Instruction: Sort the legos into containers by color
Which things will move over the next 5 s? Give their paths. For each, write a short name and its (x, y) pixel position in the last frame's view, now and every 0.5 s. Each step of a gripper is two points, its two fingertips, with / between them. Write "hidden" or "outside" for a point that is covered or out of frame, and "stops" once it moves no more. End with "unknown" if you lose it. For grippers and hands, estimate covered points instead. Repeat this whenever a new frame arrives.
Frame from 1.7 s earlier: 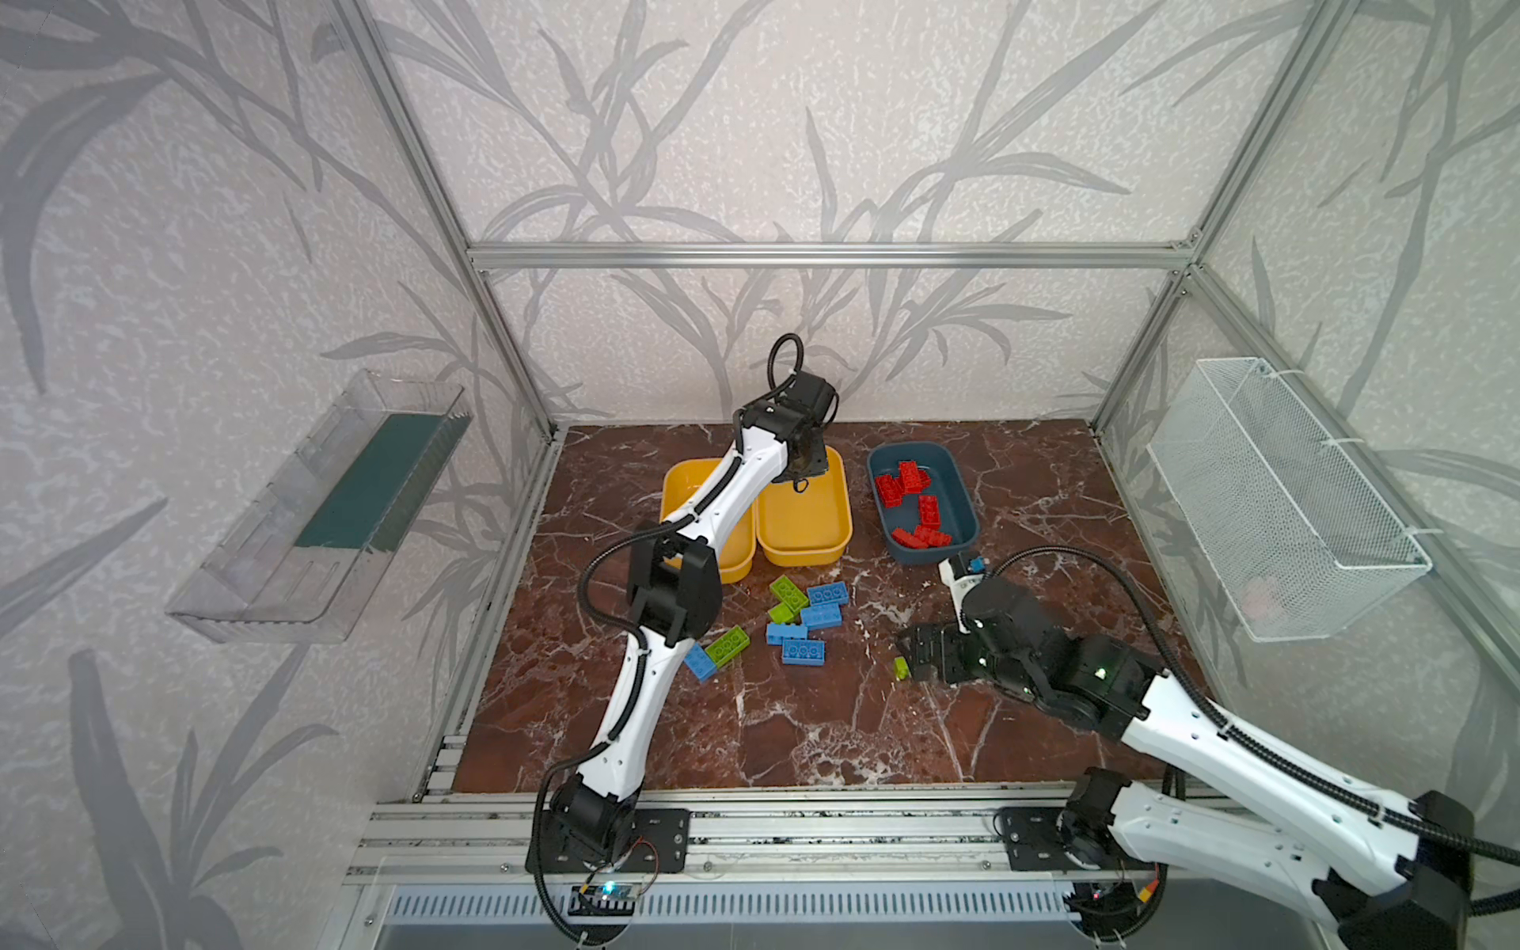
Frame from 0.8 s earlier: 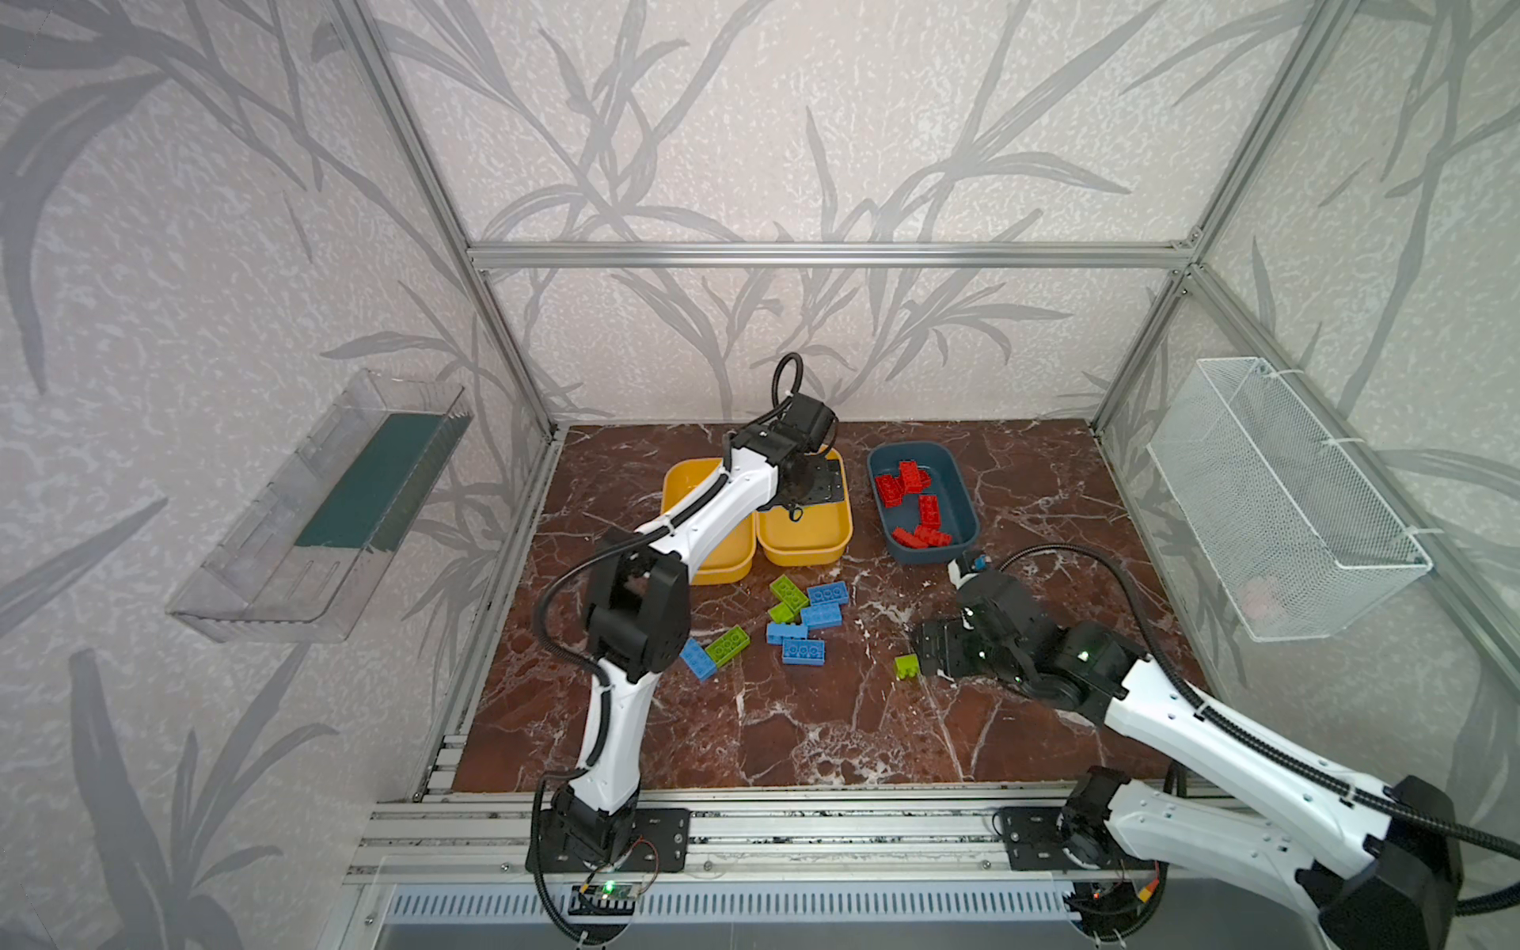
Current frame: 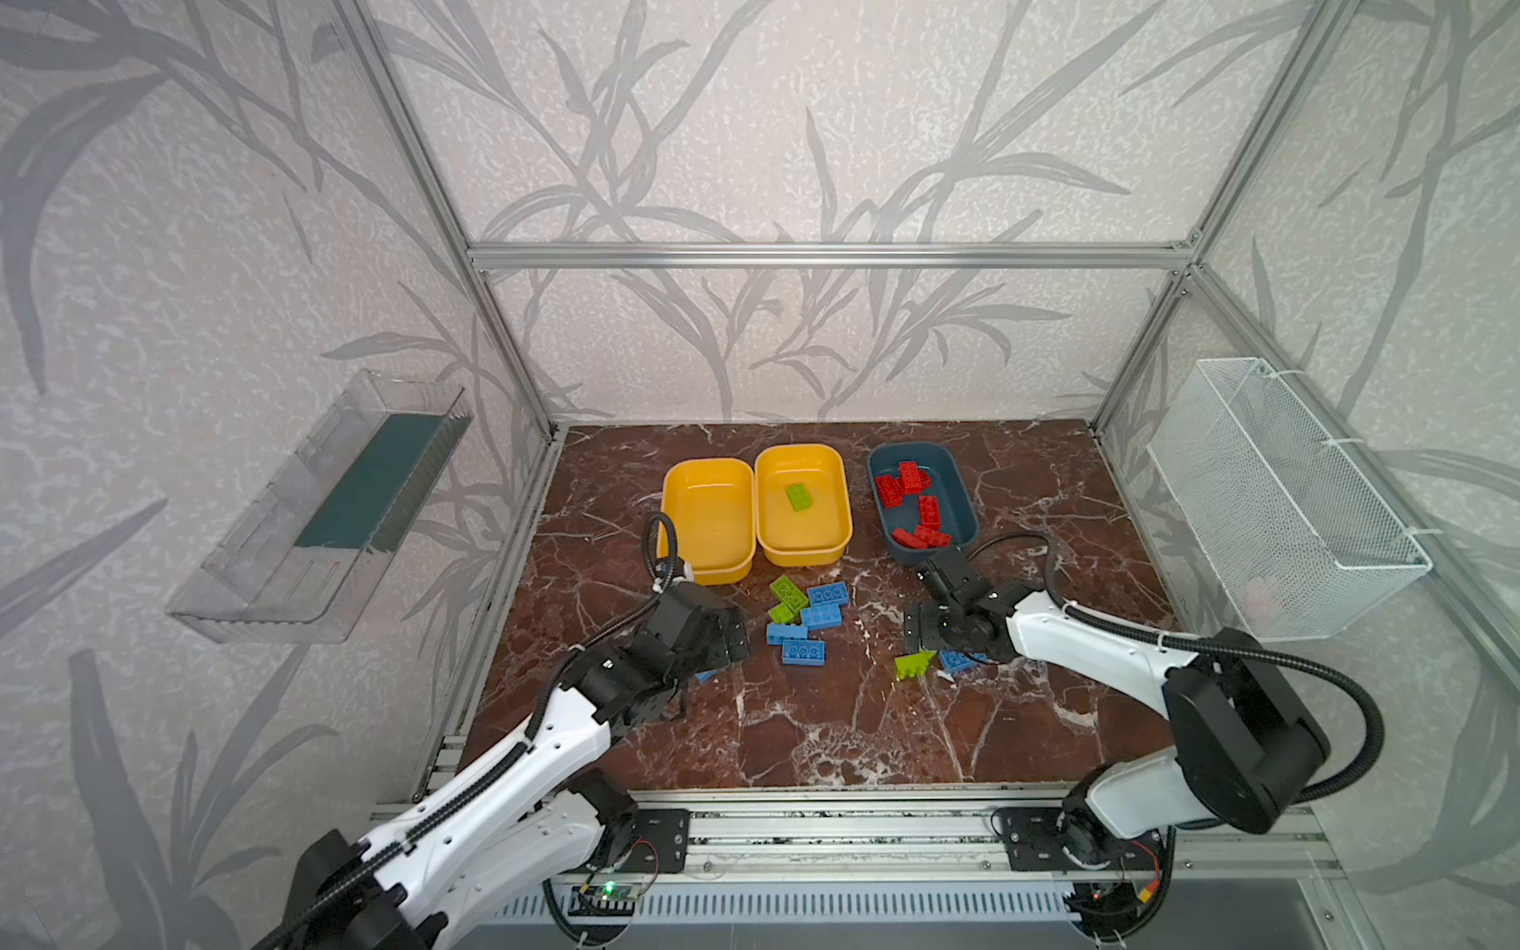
green lego brick: (921, 660) (921, 658) hidden (912, 646) (908, 642) (852, 552) (827, 509) (834, 502) stops
robot's left gripper: (681, 634)/(741, 621) (673, 644)/(734, 629) (673, 644)/(734, 630) (671, 648)/(732, 634) (668, 654)/(730, 640) (686, 632)/(748, 622) (696, 615)/(757, 605) (688, 616)/(750, 602) (700, 664)/(760, 656) (748, 692)/(809, 702) (750, 680)/(812, 689)
robot's right gripper: (910, 630)/(970, 631) (903, 629)/(952, 634) (903, 650)/(952, 655) (897, 641)/(931, 643) (896, 633)/(916, 633) (843, 535)/(862, 534) (803, 491)/(820, 488) (797, 493)/(839, 483) (856, 588)/(904, 575) (900, 668)/(948, 659) (887, 684)/(926, 676)

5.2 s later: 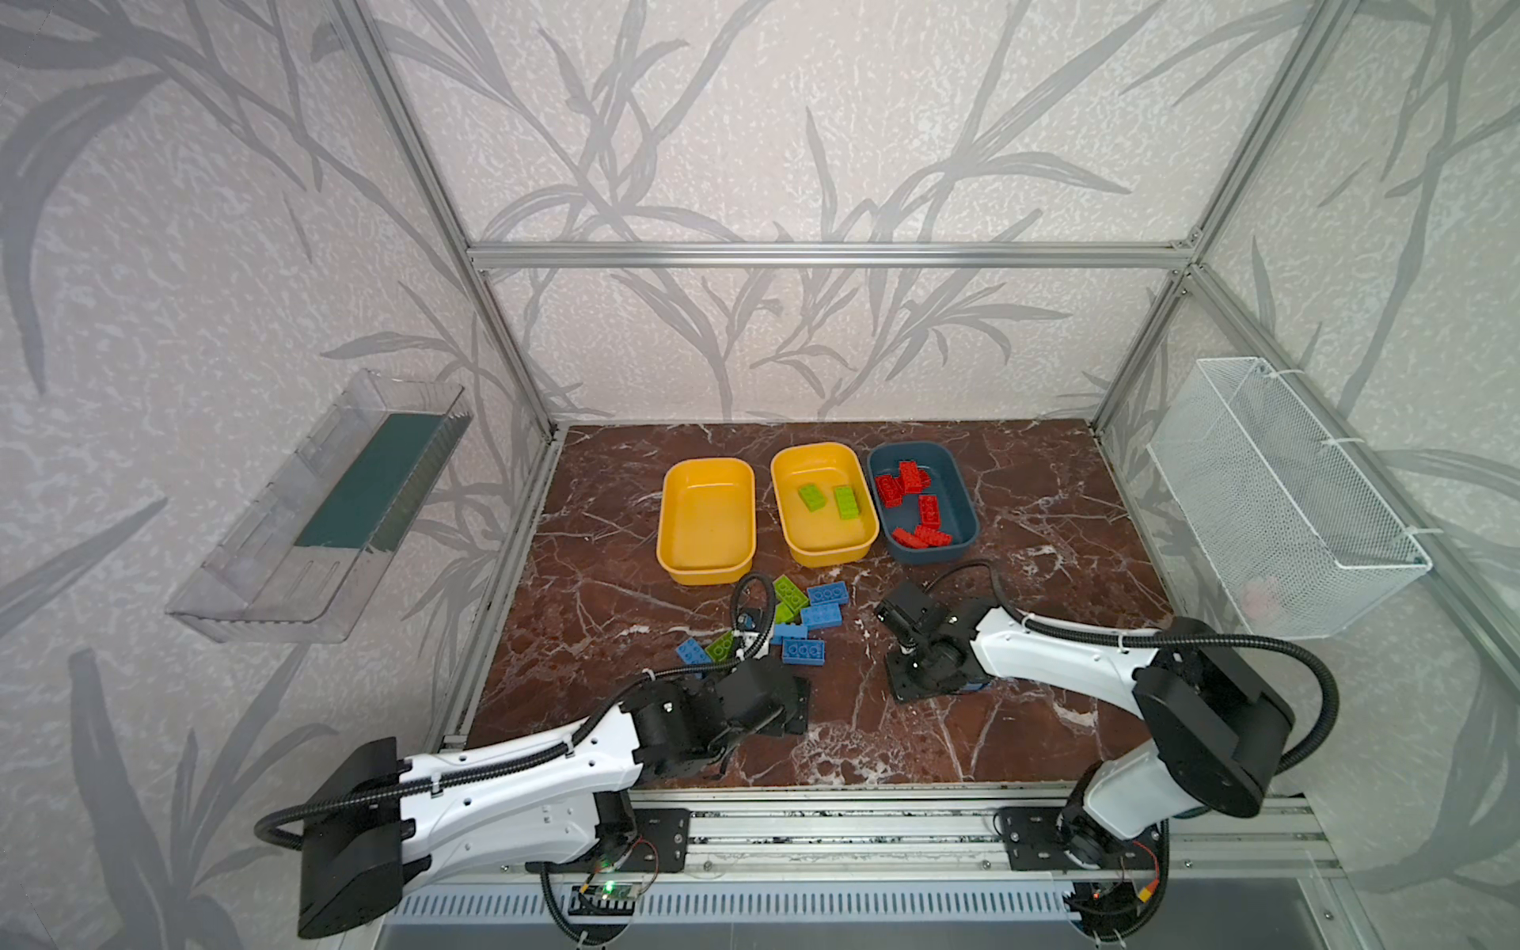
robot's left gripper: (746, 678)/(808, 687) (734, 671)/(796, 677) (717, 671)/(780, 676) (710, 656)/(773, 653) (725, 622)/(784, 614) (739, 616)/(796, 608) (752, 606)/(804, 597) (759, 598)/(804, 590) (767, 598)/(798, 593) (774, 598)/(791, 595) (774, 569)/(791, 568)
robot's right gripper: (891, 690)/(920, 684) (877, 675)/(919, 667) (877, 669)/(908, 662) (840, 579)/(870, 571) (825, 514)/(852, 509) (813, 511)/(857, 502) (878, 555)/(936, 545) (913, 582)/(973, 571) (917, 588)/(977, 576) (924, 592)/(984, 580) (931, 596)/(992, 584)

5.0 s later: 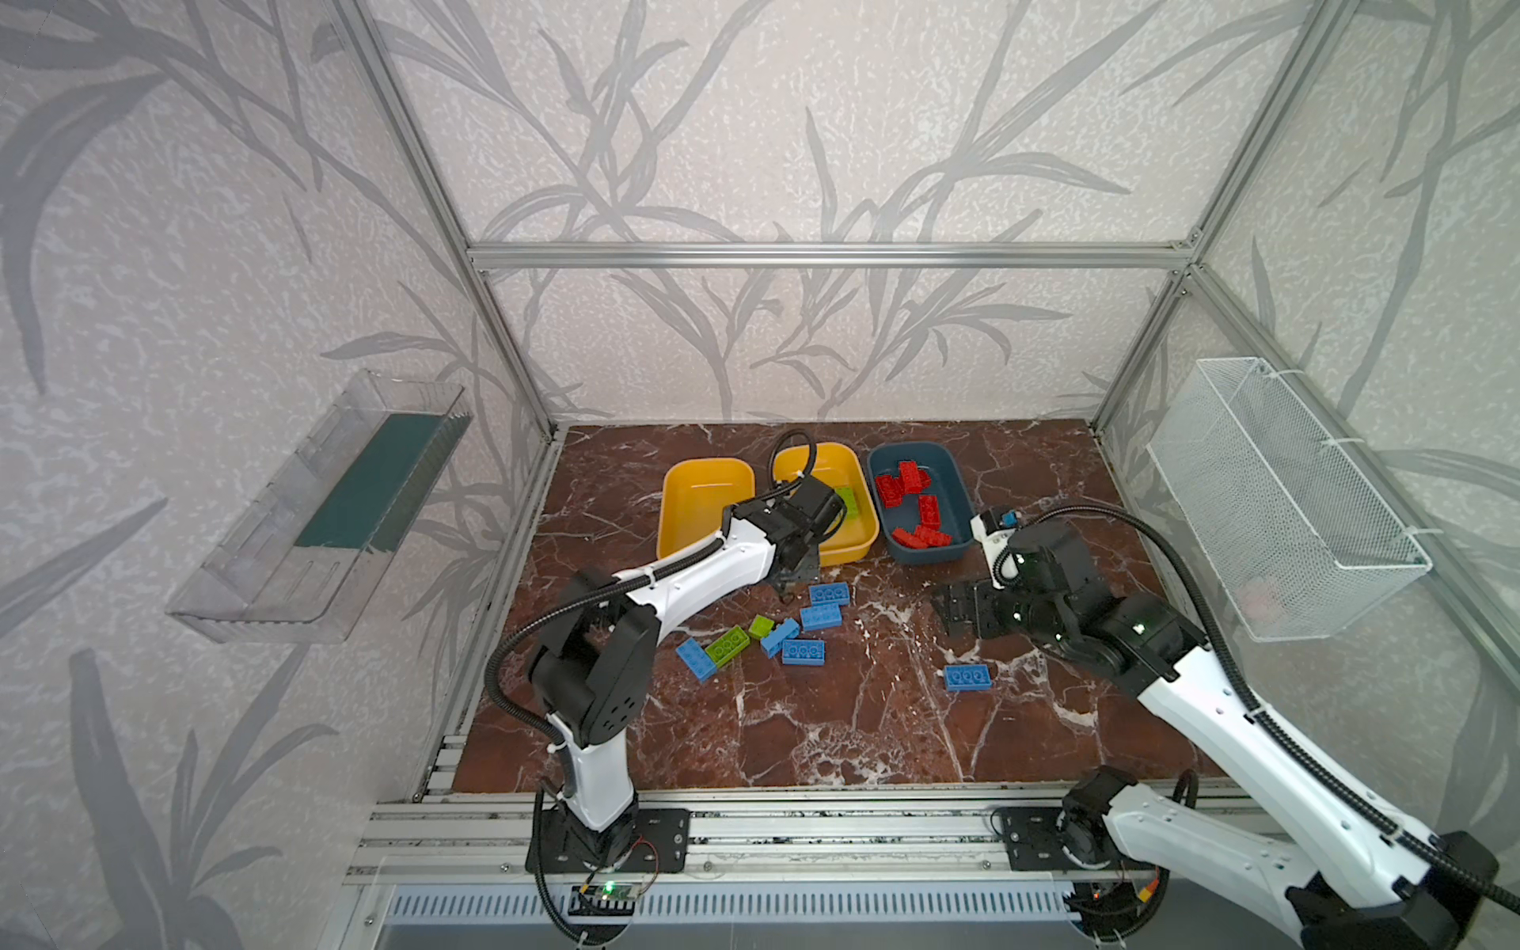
small green lego brick: (760, 627) (760, 627) (760, 627) (760, 627) hidden (760, 627) hidden hidden hidden hidden (805, 513)
robot's left gripper: (775, 565)/(793, 563) (815, 496)/(833, 496) (799, 483)/(845, 481) (745, 548)/(798, 545) (715, 603)/(767, 603) (731, 610)/(780, 612) (747, 632)/(788, 638) (752, 627)/(782, 631) (761, 612)/(778, 614) (809, 511)/(825, 512) (786, 500)/(824, 501)
robot's right gripper: (932, 596)/(992, 584) (939, 611)/(999, 600) (941, 617)/(1002, 604) (934, 627)/(992, 614) (907, 657)/(966, 634) (920, 660)/(982, 639) (919, 660)/(982, 639) (919, 659)/(982, 638) (916, 657)/(979, 636) (914, 638)/(976, 618) (915, 624)/(975, 609)

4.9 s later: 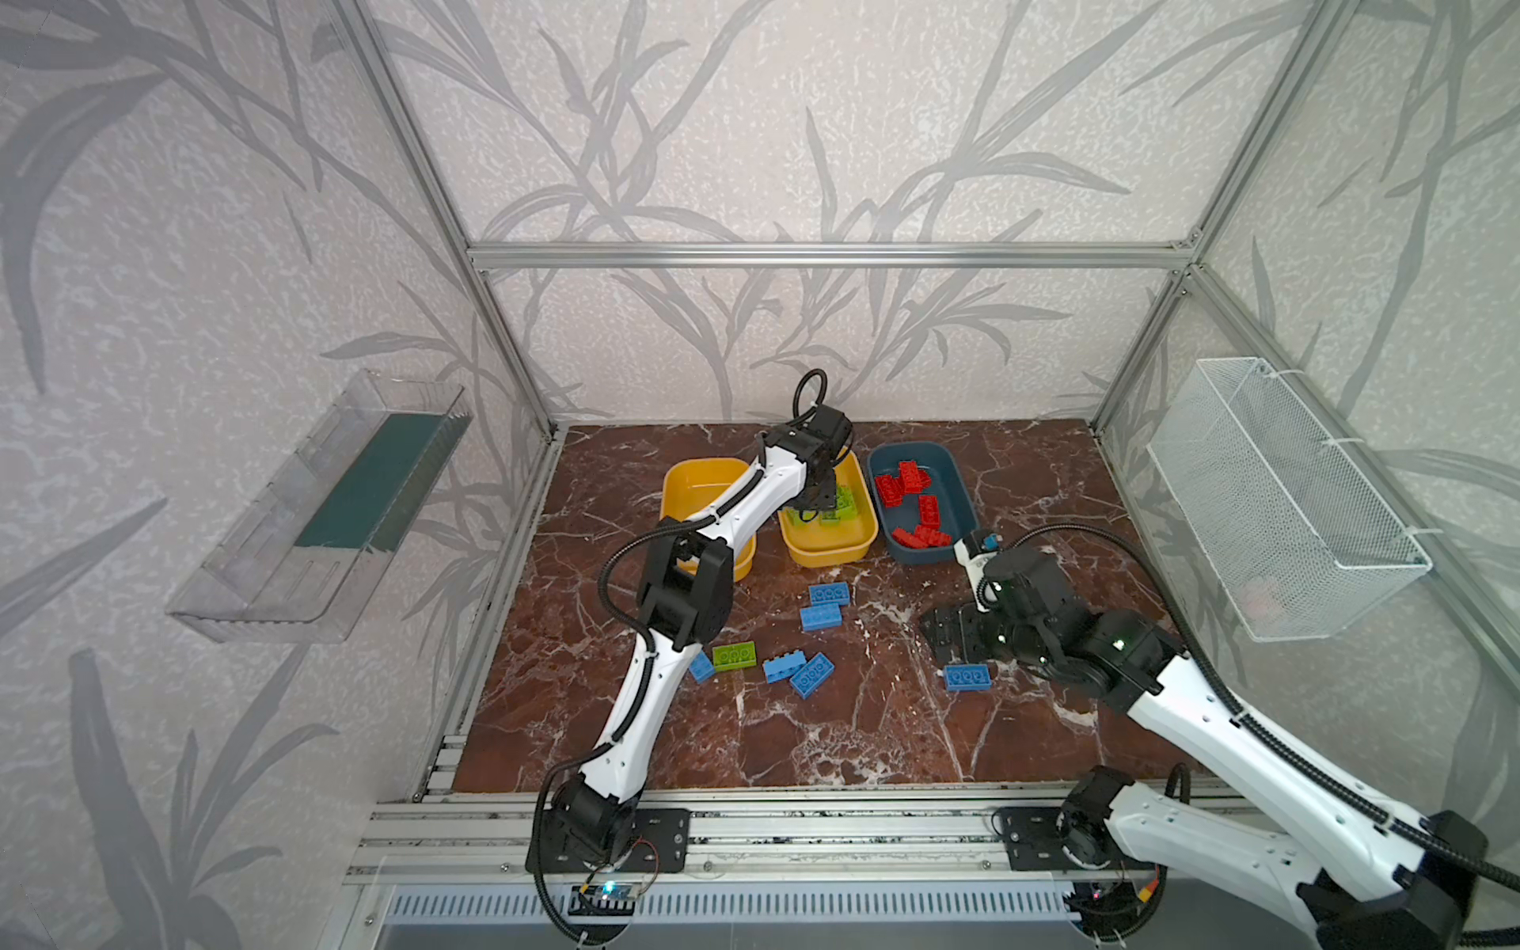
long green lego brick: (734, 655) (734, 655) (734, 655) (734, 655) (734, 655) hidden hidden hidden hidden hidden (798, 475)
robot's left gripper: (787, 499)/(822, 500) (745, 536)/(789, 534) (698, 638)/(745, 629) (710, 636)/(756, 626) (710, 655)/(755, 644) (717, 664)/(759, 654) (724, 645)/(761, 639) (778, 519)/(813, 514) (780, 480)/(824, 472) (755, 514)/(806, 506) (675, 652)/(727, 637)
robot's right gripper: (919, 623)/(979, 609) (909, 625)/(967, 609) (880, 668)/(938, 639) (885, 679)/(944, 651) (887, 681)/(947, 652) (895, 683)/(954, 654) (902, 678)/(962, 649) (917, 643)/(979, 625) (910, 620)/(969, 608) (911, 619)/(969, 606) (877, 666)/(933, 637)

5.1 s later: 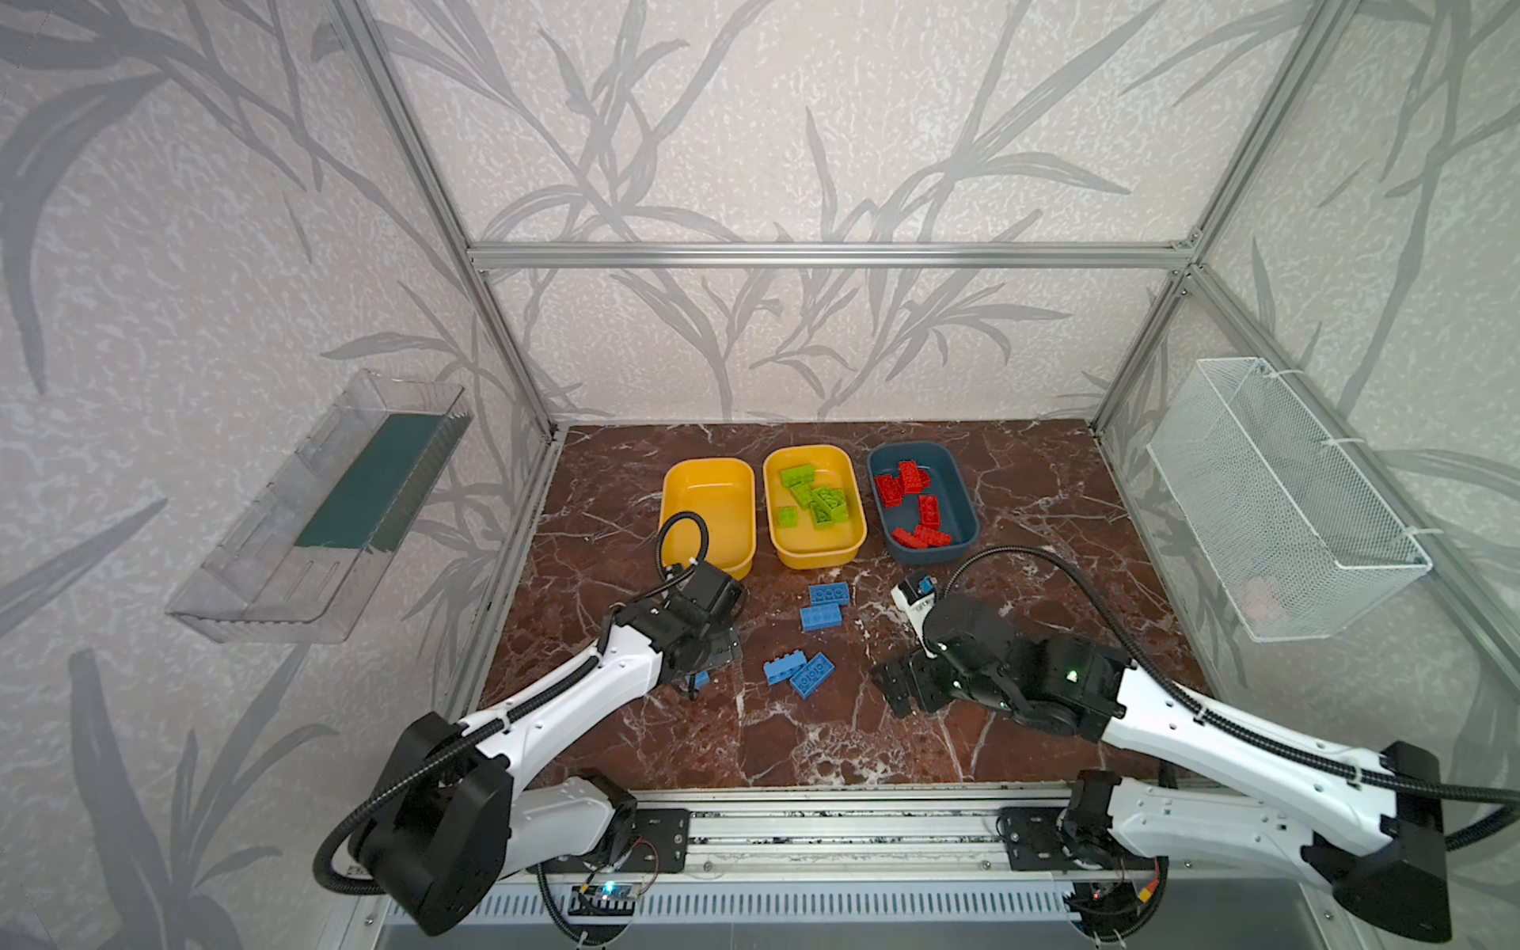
blue lego brick: (693, 665) hidden hidden hidden hidden (720, 513) hidden (720, 513) stops
robot's left gripper: (673, 658)/(725, 642) (671, 675)/(718, 659) (687, 669)/(704, 664) (696, 561)/(714, 556) (716, 499)/(732, 496) (703, 505)/(744, 498) (715, 574)/(757, 576) (732, 651)/(772, 664) (759, 641)/(798, 654) (760, 654)/(798, 669) (733, 659)/(784, 676)
robot's right gripper: (872, 673)/(928, 643) (871, 681)/(929, 648) (875, 678)/(934, 645) (882, 676)/(941, 645) (898, 652)/(958, 628) (884, 646)/(942, 625) (890, 648)/(948, 627) (902, 668)/(960, 643) (921, 674)/(980, 650) stops

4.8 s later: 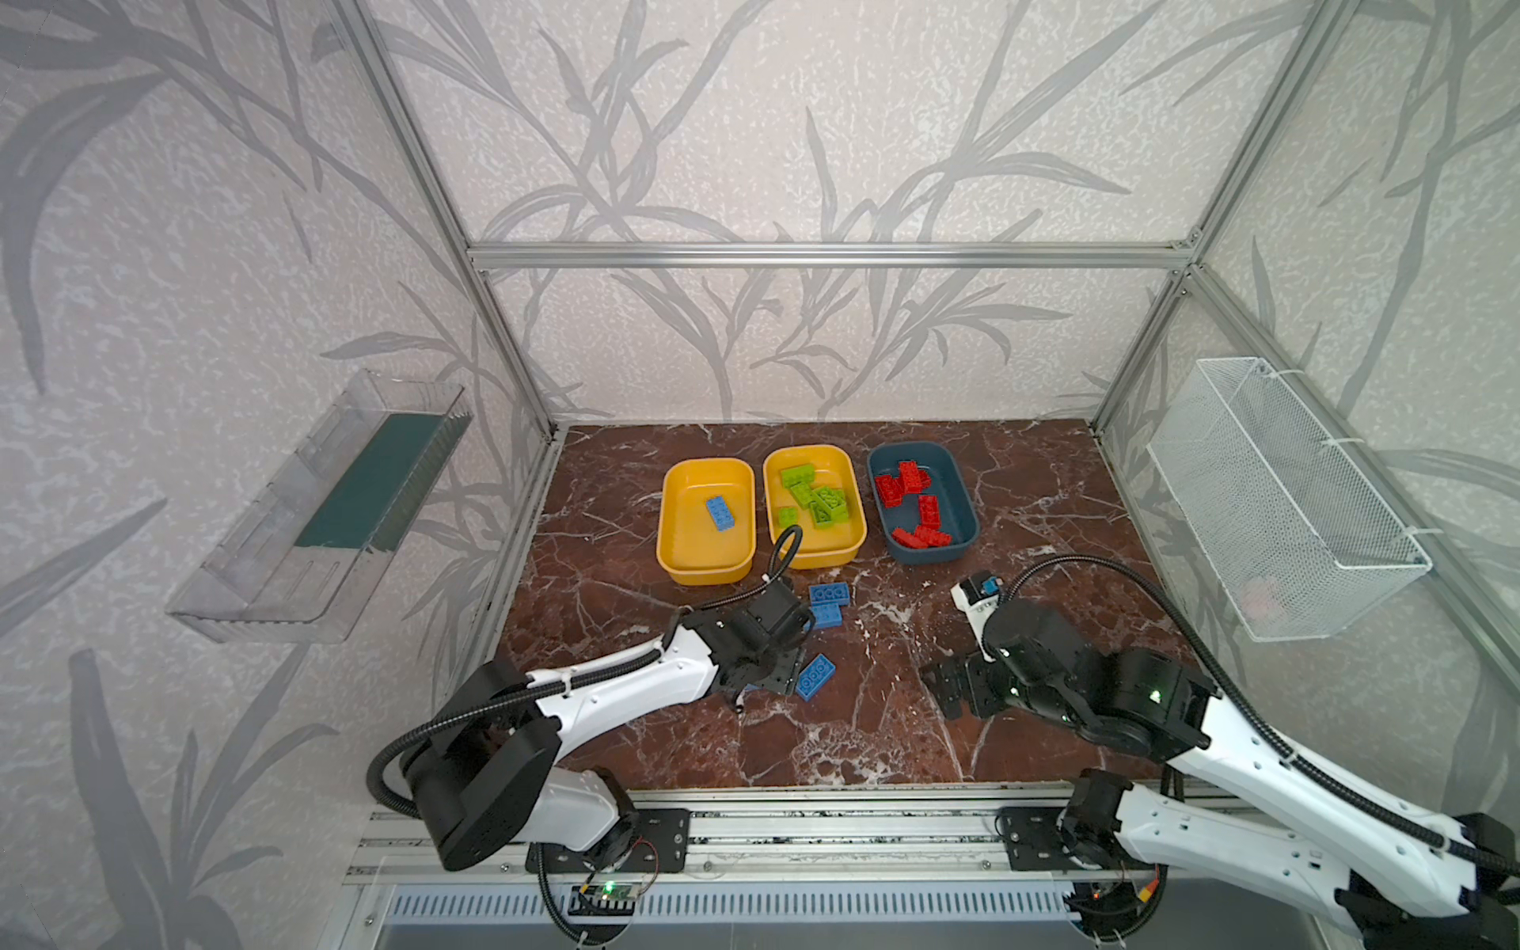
robot's left gripper: (751, 653)/(793, 668) (711, 666)/(773, 669) (723, 681)/(776, 678) (736, 663)/(773, 661) (698, 529)/(733, 518) (693, 516)/(733, 503) (721, 536)/(771, 529) (782, 652)/(831, 673) (799, 667)/(836, 683) (795, 659)/(810, 664) (755, 549)/(771, 549)
robot's right gripper: (921, 673)/(982, 649) (916, 675)/(976, 650) (912, 678)/(971, 654) (908, 675)/(966, 649) (912, 643)/(971, 619) (901, 612)/(958, 598) (902, 598)/(957, 585) (945, 629)/(1002, 618) (955, 643)/(1012, 636) (952, 644)/(1009, 637) (927, 632)/(983, 626)

